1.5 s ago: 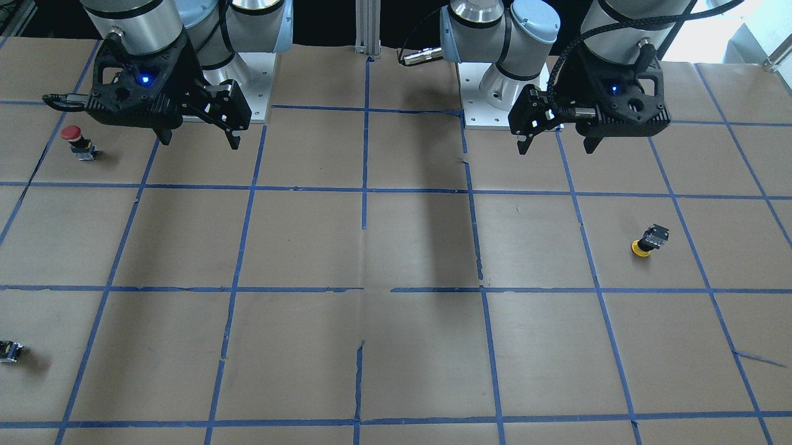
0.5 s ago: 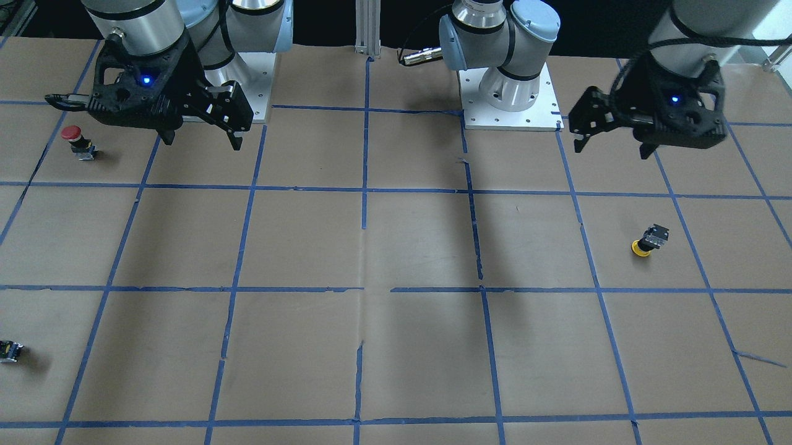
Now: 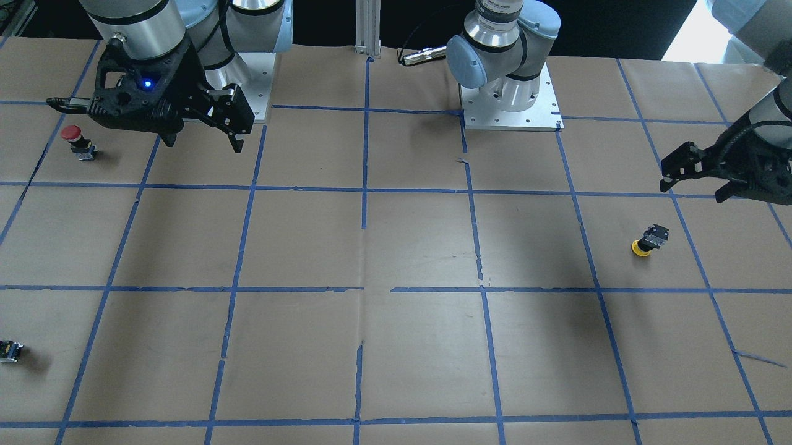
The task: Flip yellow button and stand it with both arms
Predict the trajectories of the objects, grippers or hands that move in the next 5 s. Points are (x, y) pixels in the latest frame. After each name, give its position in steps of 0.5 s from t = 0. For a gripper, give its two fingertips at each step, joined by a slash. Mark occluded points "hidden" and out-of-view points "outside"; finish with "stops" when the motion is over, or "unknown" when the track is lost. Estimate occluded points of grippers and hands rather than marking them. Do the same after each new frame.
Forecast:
yellow push button: (651, 240) (651, 240) (651, 240) (651, 240) (651, 240) (651, 240) (650, 240) (630, 237) (542, 221) (454, 205) (390, 178)
robot's left gripper: (714, 197)/(662, 188) (713, 223)/(666, 209) (697, 237)/(653, 221) (685, 238)/(642, 221) (684, 243)/(642, 226) (679, 251)/(640, 234) (670, 248)/(644, 238) (658, 244)/(640, 236) (587, 251)/(570, 242) (465, 234)/(451, 222) (398, 181)/(390, 165)
robot's right gripper: (237, 148)/(175, 142) (238, 163)/(177, 157) (238, 175)/(177, 168) (239, 179)/(178, 173) (239, 187)/(179, 181) (237, 192)/(177, 186) (228, 191)/(167, 184) (231, 176)/(169, 170) (228, 163)/(166, 157) (226, 157)/(164, 149) (227, 155)/(165, 146)

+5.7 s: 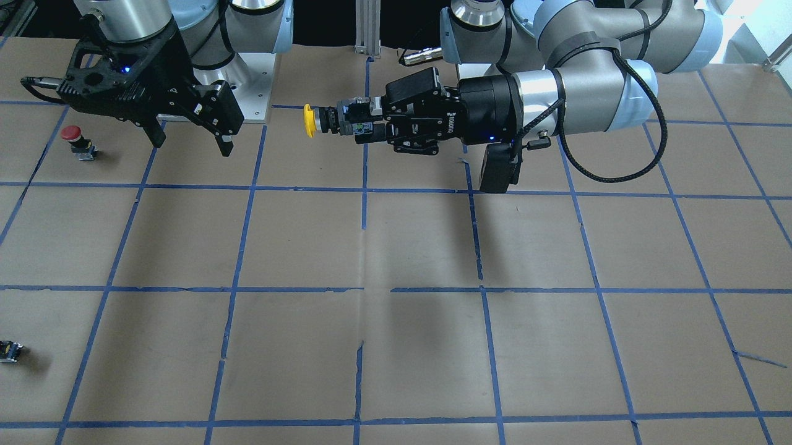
yellow push button: (338, 119) (334, 113) (329, 108) (324, 102) (319, 97) (316, 92) (316, 94) (316, 96) (316, 96) (314, 97) (295, 102)
robot's left gripper: (353, 134)/(348, 116) (350, 129)/(344, 112) (348, 125)/(343, 107) (347, 122)/(342, 103) (333, 113)/(328, 93) (331, 109)/(326, 89) (331, 113)/(326, 93) (331, 113)/(325, 93) (332, 111)/(325, 92) (344, 120)/(332, 80) (379, 150)/(365, 111)
robot's right gripper: (225, 152)/(163, 144) (197, 153)/(134, 147) (205, 118)/(174, 122) (234, 90)/(230, 103) (258, 88)/(254, 110) (277, 84)/(271, 104) (290, 79)/(283, 97) (297, 84)/(290, 97) (298, 88)/(294, 96) (297, 88)/(293, 96) (284, 93)/(276, 100)

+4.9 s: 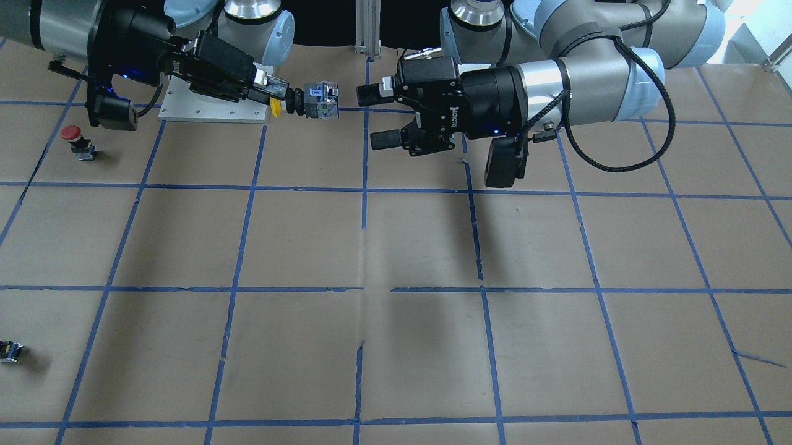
yellow push button: (304, 100) (252, 111) (205, 128) (158, 145) (112, 161) (71, 178) (52, 189) (36, 199) (37, 204) (44, 208) (51, 212)
robot's left gripper: (369, 141)/(357, 100) (412, 187)/(387, 162) (464, 225)/(428, 218) (515, 224)/(470, 225) (554, 185)/(501, 184) (573, 168)/(514, 162) (582, 168)/(521, 163) (582, 168)/(521, 163) (591, 171)/(529, 171) stops
robot's right gripper: (287, 93)/(281, 100) (245, 100)/(228, 108) (198, 108)/(179, 122) (166, 131)/(152, 150) (109, 151)/(99, 170) (64, 167)/(58, 184) (36, 179)/(38, 193) (20, 190)/(26, 201) (22, 197)/(30, 206) (32, 204)/(41, 211) (35, 204)/(46, 210)

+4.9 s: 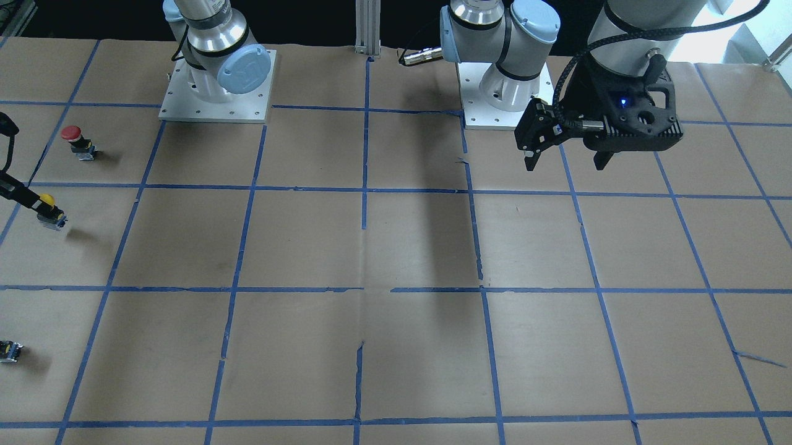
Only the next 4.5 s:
robot's right gripper: (35, 204)/(46, 210) (36, 205)/(47, 211) (37, 208)/(49, 215) (19, 200)/(43, 217) outside outside (99, 152)/(61, 203) (191, 150)/(129, 185) (241, 148)/(175, 163) (248, 148)/(182, 154)

